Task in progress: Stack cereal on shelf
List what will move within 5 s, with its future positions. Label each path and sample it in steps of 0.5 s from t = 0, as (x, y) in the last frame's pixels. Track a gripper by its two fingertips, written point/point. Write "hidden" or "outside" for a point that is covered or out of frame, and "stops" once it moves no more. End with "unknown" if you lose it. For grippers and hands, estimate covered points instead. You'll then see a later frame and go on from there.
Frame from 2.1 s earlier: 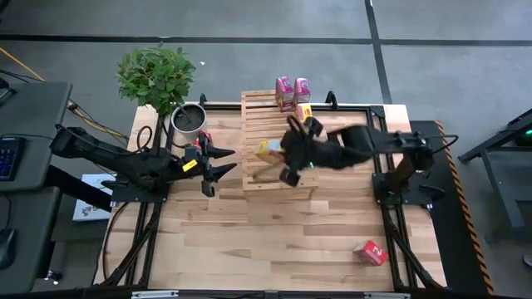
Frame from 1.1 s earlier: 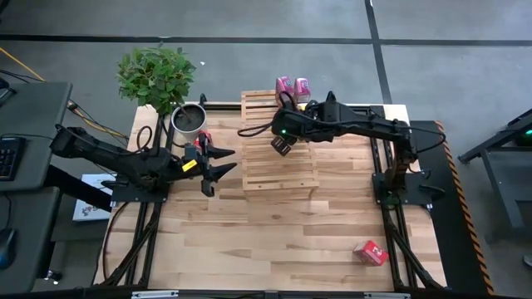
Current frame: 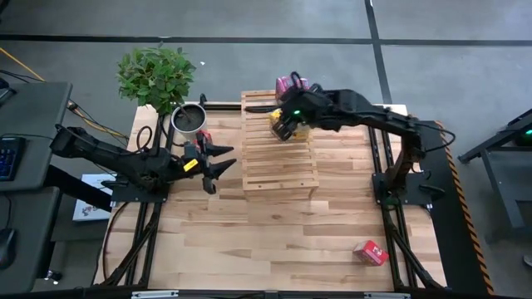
robot's left gripper: (234, 148)/(236, 158) (248, 131)/(248, 132) (259, 122)/(259, 122) (270, 135)/(270, 135) (268, 124)/(268, 124) (269, 129)/(269, 129) (275, 126)/(275, 126) (274, 118)/(274, 118) (274, 118)/(274, 118) (266, 113)/(266, 113) (246, 150)/(246, 151)
robot's right gripper: (281, 113)/(290, 104) (315, 104)/(320, 98) (329, 129)/(329, 129) (322, 133)/(322, 133) (312, 127)/(312, 127) (309, 126)/(309, 126) (308, 128)/(308, 128) (306, 132)/(306, 132) (305, 136)/(305, 136) (308, 143)/(308, 143) (317, 143)/(317, 143)

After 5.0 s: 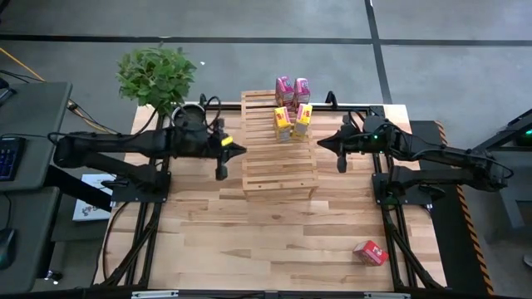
robot's left gripper: (246, 150)/(246, 151) (226, 166)/(229, 176) (201, 157)/(209, 164) (194, 142)/(204, 147) (199, 145)/(209, 150) (199, 141)/(210, 148) (198, 145)/(211, 153) (192, 140)/(206, 146) (193, 141)/(206, 147) (194, 141)/(207, 146) (205, 142)/(210, 145)

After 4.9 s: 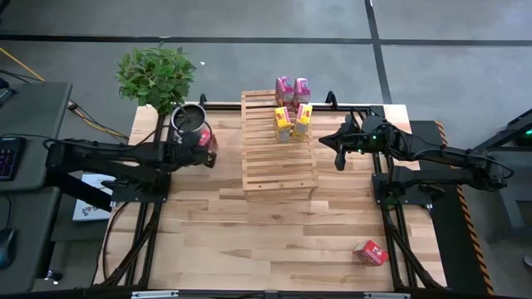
red cereal box: (207, 141) (211, 140) (253, 150) (285, 154) (296, 154) (297, 154) (299, 155) (302, 155) (307, 150) (315, 140) (312, 142)
robot's left gripper: (202, 143)/(207, 145) (204, 136)/(209, 140) (240, 146)/(243, 152) (288, 149)/(289, 156) (294, 146)/(296, 153) (294, 147)/(296, 154) (296, 151)/(297, 158) (295, 148)/(297, 157) (276, 136)/(277, 150) (254, 141)/(255, 156) (251, 150)/(253, 164)
robot's right gripper: (319, 140)/(319, 140) (318, 139)/(318, 139) (315, 134)/(315, 134) (319, 134)/(319, 131) (319, 153)/(318, 142) (309, 158)/(310, 143) (304, 168)/(303, 153) (304, 163)/(304, 155) (313, 154)/(314, 147) (314, 146)/(319, 141) (308, 148)/(313, 145)

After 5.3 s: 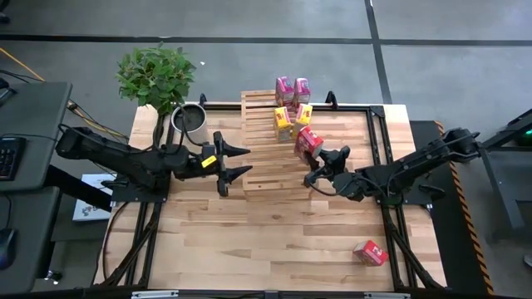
robot's left gripper: (251, 152)/(253, 166) (251, 152)/(253, 166) (251, 152)/(253, 166) (251, 152)/(253, 166) (251, 152)/(253, 166) (251, 152)/(253, 166) (251, 155)/(252, 168) (251, 157)/(252, 171) (251, 157)/(252, 171) (251, 158)/(252, 172) (252, 162)/(252, 176)
robot's right gripper: (305, 151)/(311, 147) (302, 154)/(310, 147) (302, 158)/(312, 147) (310, 176)/(317, 164) (339, 214)/(342, 204) (365, 236)/(375, 226) (367, 251)/(377, 240) stops

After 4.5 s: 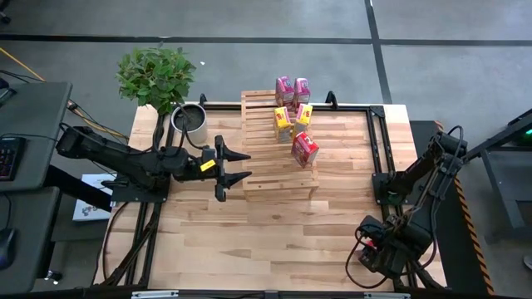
red cereal box: (371, 253) (369, 253) (368, 253) (362, 253) (330, 233) (298, 188) (293, 163) (288, 159) (284, 155) stops
robot's left gripper: (251, 158)/(252, 172) (252, 162)/(252, 176) (251, 167)/(251, 181) (251, 167)/(251, 181) (247, 158)/(249, 171) (241, 149)/(245, 162) (232, 153)/(234, 167) (234, 158)/(234, 172) (233, 158)/(234, 172) (233, 157)/(234, 171) (237, 155)/(239, 168)
robot's right gripper: (368, 253)/(377, 241) (366, 255)/(375, 243) (364, 259)/(373, 246) (363, 258)/(369, 247) (333, 252)/(335, 242) (302, 183)/(304, 174) (300, 173)/(301, 164) (291, 175)/(292, 165) (285, 162)/(288, 150) (281, 156)/(284, 143) (301, 150)/(303, 138)

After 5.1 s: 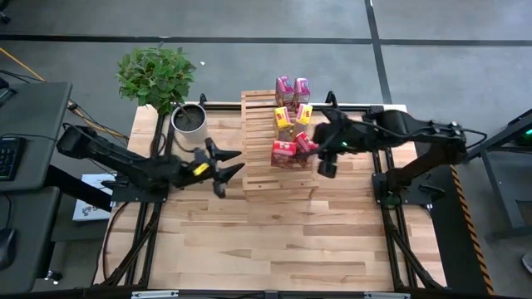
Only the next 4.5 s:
robot's left gripper: (242, 153)/(244, 164) (270, 174)/(270, 174) (278, 163)/(278, 163) (275, 149)/(275, 149) (277, 152)/(277, 152) (278, 154)/(278, 154) (277, 160)/(277, 160) (261, 165)/(261, 165) (230, 163)/(230, 163) (218, 169)/(218, 169)
robot's right gripper: (308, 150)/(310, 141) (325, 158)/(325, 158) (326, 158)/(326, 158) (326, 158)/(326, 158) (323, 149)/(323, 149) (312, 156)/(312, 156) (311, 155)/(311, 155) (317, 157)/(317, 157) (316, 160)/(316, 160) (322, 161)/(322, 161)

